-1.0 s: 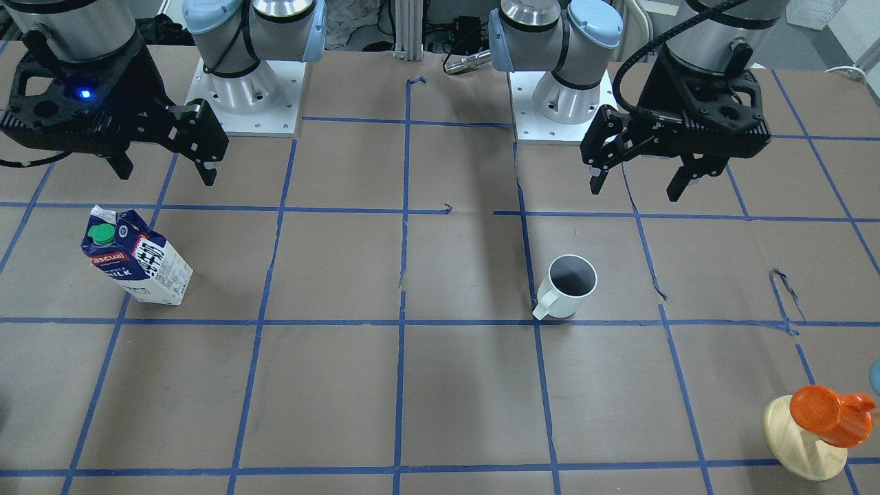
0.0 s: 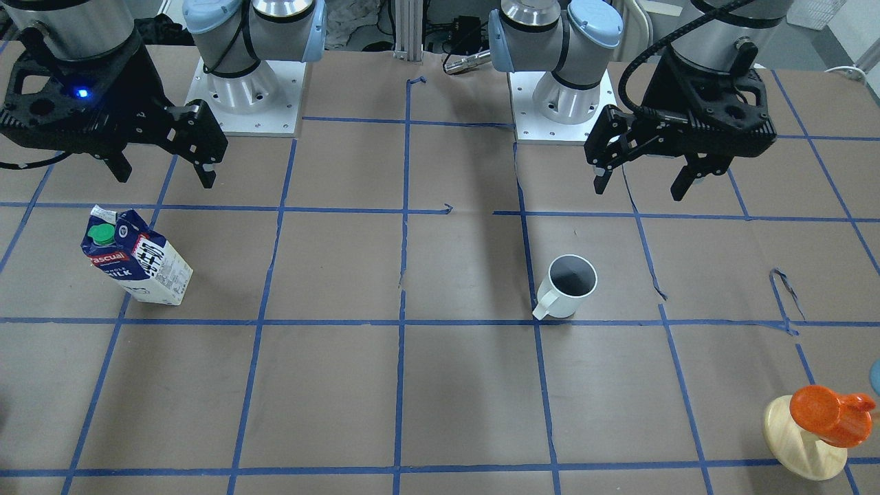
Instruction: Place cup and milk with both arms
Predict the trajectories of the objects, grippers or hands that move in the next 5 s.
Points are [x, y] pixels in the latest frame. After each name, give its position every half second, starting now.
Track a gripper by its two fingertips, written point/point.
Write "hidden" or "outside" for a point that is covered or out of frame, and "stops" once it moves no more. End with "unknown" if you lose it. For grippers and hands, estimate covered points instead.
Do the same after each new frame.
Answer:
white mug: [567, 286] [567, 286] [567, 286] [567, 286] [567, 286] [567, 286] [565, 287] [549, 302] [534, 318] [473, 340] [428, 362]
robot's left gripper: [672, 196]/[600, 190] [675, 194]/[603, 187] [684, 202]/[613, 197] [690, 220]/[626, 216] [660, 263]/[608, 263] [630, 277]/[582, 277] [611, 281]/[573, 281] [591, 287]/[589, 287] [569, 304]/[567, 305] [486, 322]/[484, 323] [448, 351]/[446, 352]
robot's right gripper: [208, 182]/[131, 177] [209, 183]/[133, 178] [210, 183]/[134, 178] [210, 183]/[134, 178] [211, 183]/[134, 178] [211, 182]/[134, 178] [218, 192]/[144, 188] [222, 200]/[150, 196] [181, 204]/[109, 202] [139, 208]/[71, 208] [139, 223]/[77, 224]

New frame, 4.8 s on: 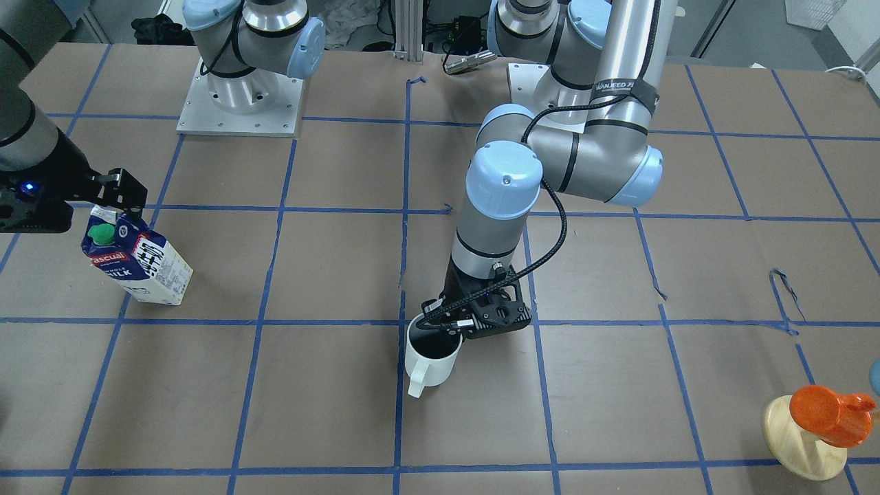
white mug: [432, 353] [424, 375] [418, 389] stops
blue and white milk carton with green cap: [137, 257] [137, 257] [145, 266] [168, 296] [204, 324] [268, 348] [332, 372] [345, 377] stops
robot's left gripper: [457, 337]/[455, 337] [442, 364]/[440, 365] [455, 367]/[424, 374] [554, 369]/[496, 377] [677, 319]/[613, 322] [723, 256]/[655, 256] [688, 225]/[621, 226] [662, 219]/[596, 219] [662, 231]/[597, 232] [661, 235]/[597, 236] [660, 241]/[596, 242]
robot's right gripper: [138, 216]/[74, 216] [146, 234]/[89, 235] [136, 240]/[105, 240] [134, 253]/[111, 254] [214, 307]/[189, 308] [327, 341]/[303, 341] [354, 348]/[332, 346] [357, 352]/[331, 350] [352, 327]/[297, 326] [274, 233]/[199, 228] [243, 207]/[165, 204]

